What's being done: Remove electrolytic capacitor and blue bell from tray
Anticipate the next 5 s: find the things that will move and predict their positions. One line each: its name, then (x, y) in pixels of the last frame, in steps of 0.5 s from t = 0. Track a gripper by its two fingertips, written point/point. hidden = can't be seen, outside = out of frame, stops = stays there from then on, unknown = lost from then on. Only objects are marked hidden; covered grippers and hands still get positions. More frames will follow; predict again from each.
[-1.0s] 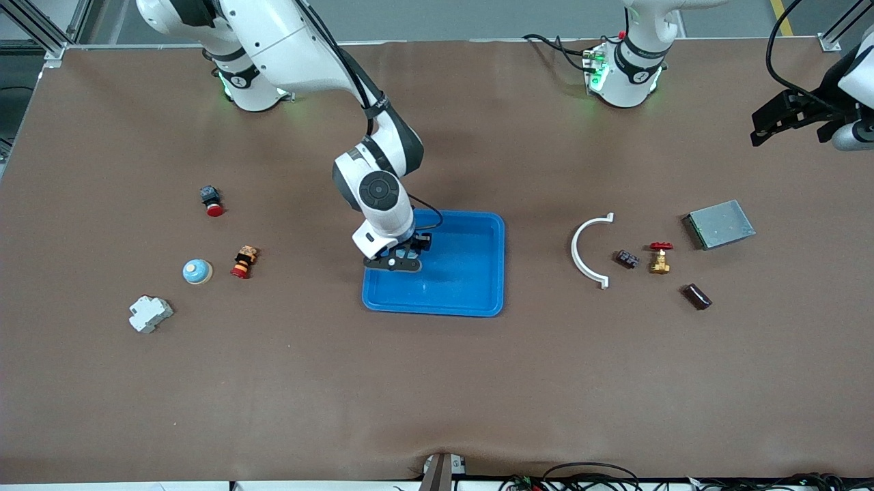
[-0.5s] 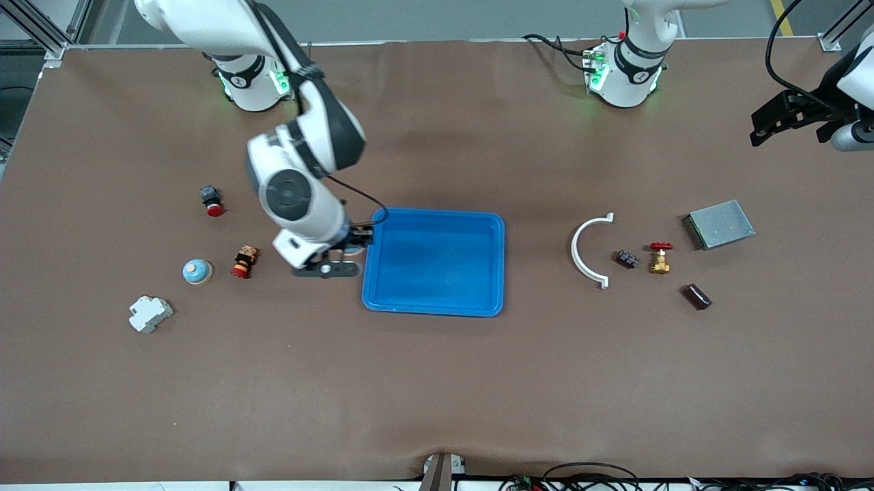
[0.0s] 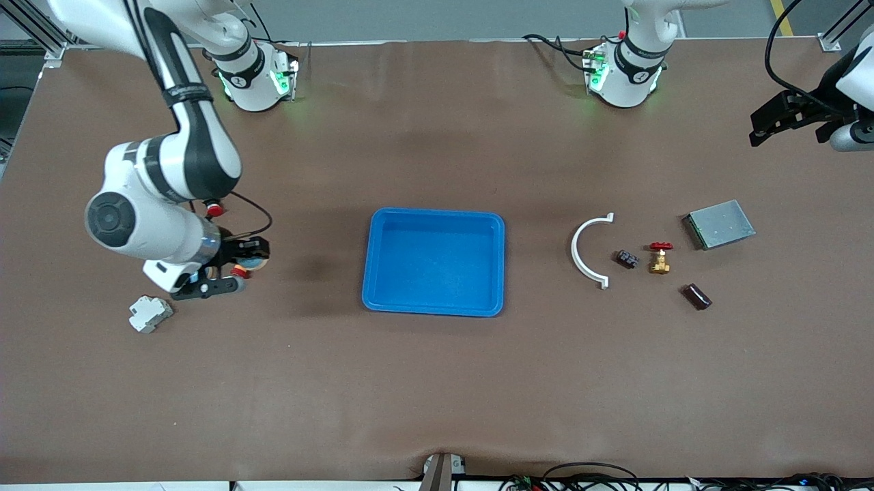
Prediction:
light blue bell: (251, 259) (249, 273) (264, 279) (276, 280) (282, 280) stops
robot's left gripper: (754, 142)/(815, 138) (754, 142)/(814, 138) (753, 142)/(814, 139) (752, 143)/(812, 139) (752, 143)/(812, 139) (751, 143)/(811, 139) (751, 143)/(811, 139) (749, 142)/(810, 139) (743, 161)/(804, 158) (740, 161)/(800, 158) (741, 153)/(802, 150)
robot's right gripper: (237, 259)/(264, 254) (232, 276)/(258, 272) (249, 283)/(274, 279) (266, 282)/(290, 278) (269, 283)/(293, 280) (268, 283)/(296, 279) (253, 269)/(289, 263) (201, 227)/(244, 218) (158, 206)/(205, 197) (68, 206)/(117, 207) (22, 186)/(79, 188)

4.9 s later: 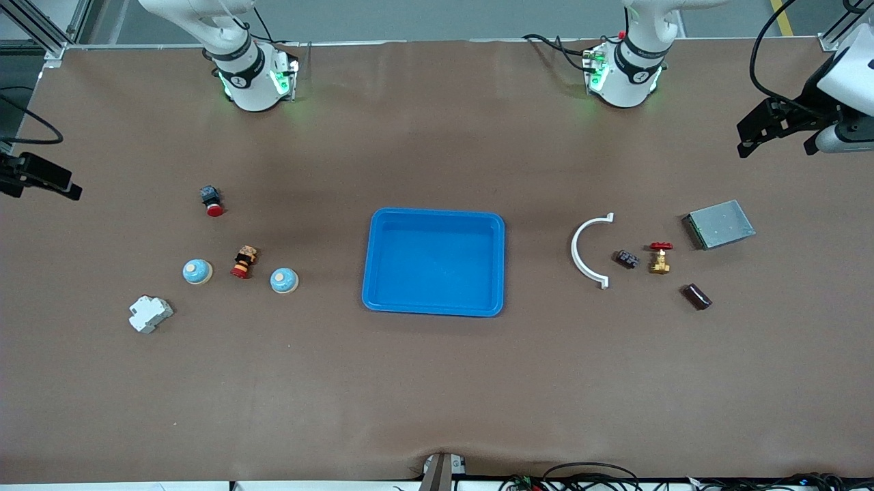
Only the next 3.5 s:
robot's right gripper: (23, 191)/(78, 194) (12, 174)/(70, 177) (9, 167)/(68, 169) (9, 166)/(68, 169) (10, 166)/(69, 169) (17, 166)/(76, 168) (15, 166)/(73, 168) (6, 166)/(65, 170)

